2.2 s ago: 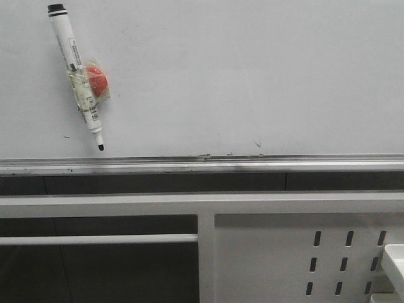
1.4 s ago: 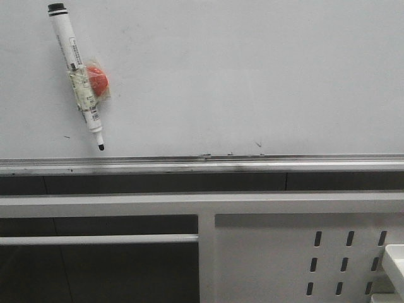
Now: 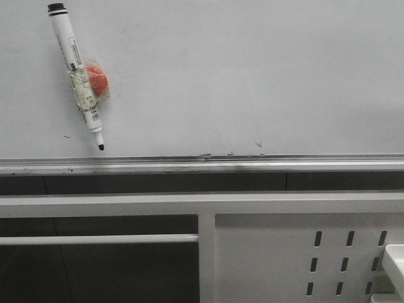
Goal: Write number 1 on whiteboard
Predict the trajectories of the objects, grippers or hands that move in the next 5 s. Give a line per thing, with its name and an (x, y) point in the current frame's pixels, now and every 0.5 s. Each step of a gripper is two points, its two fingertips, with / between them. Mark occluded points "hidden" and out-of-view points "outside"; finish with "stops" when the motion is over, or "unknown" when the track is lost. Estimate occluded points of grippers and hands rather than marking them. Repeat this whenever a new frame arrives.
white marker with taped red magnet: (80, 78) (80, 78) (80, 78) (80, 78) (80, 78) (105, 86) (137, 96) (166, 179) (178, 155) (185, 138) (187, 130)
left gripper: outside outside outside (105, 144)/(80, 136) (123, 133)/(82, 121) (140, 142)/(106, 130) (156, 157)/(136, 146) (152, 237)/(134, 213) (158, 205)/(145, 180) (164, 186)/(152, 161) (169, 180)/(155, 154)
right gripper: outside outside outside outside outside outside outside (360, 151)/(376, 126) (223, 121)/(265, 100) (174, 110)/(213, 96) (185, 110)/(209, 104)

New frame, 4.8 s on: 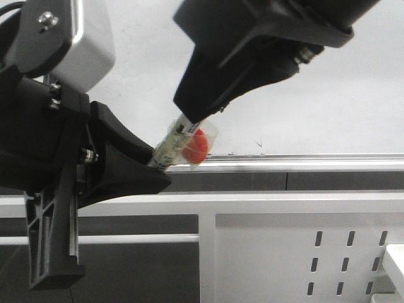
white marker with taped red magnet: (187, 131) (185, 119) (210, 74) (261, 23) (274, 3) hidden hidden (270, 62) (251, 89) (231, 108) (207, 113)
left gripper: (169, 181)/(155, 155) (175, 166)/(157, 133) (186, 143)/(160, 96) outside outside outside outside outside outside (158, 168)/(127, 119) (169, 169)/(140, 123)
right gripper: (184, 112)/(208, 105) (181, 105)/(205, 97) (214, 59)/(235, 53) (274, 6)/(288, 4) outside outside outside (284, 38)/(297, 37) (265, 63)/(279, 62) (238, 83)/(255, 80) (208, 86)/(228, 83)

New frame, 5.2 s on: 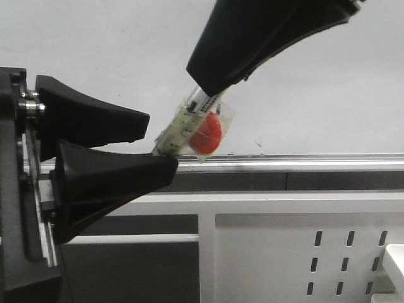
white marker with taped red magnet: (198, 112) (188, 113) (183, 114) (146, 102) (86, 82) (81, 107) (94, 90) (105, 76) (104, 77) (102, 80) (102, 80)
left gripper: (175, 169)/(147, 125) (174, 170)/(149, 128) (174, 171)/(149, 137) (144, 159)/(118, 137) (93, 138)/(66, 126) (92, 152)/(68, 146) (114, 144)/(91, 130) (133, 137)/(110, 117) (135, 133)/(109, 115) (127, 121)/(87, 111) (46, 98)/(14, 90)
right gripper: (198, 84)/(218, 81) (189, 84)/(209, 81) (184, 82)/(205, 79) outside outside outside outside outside outside outside outside

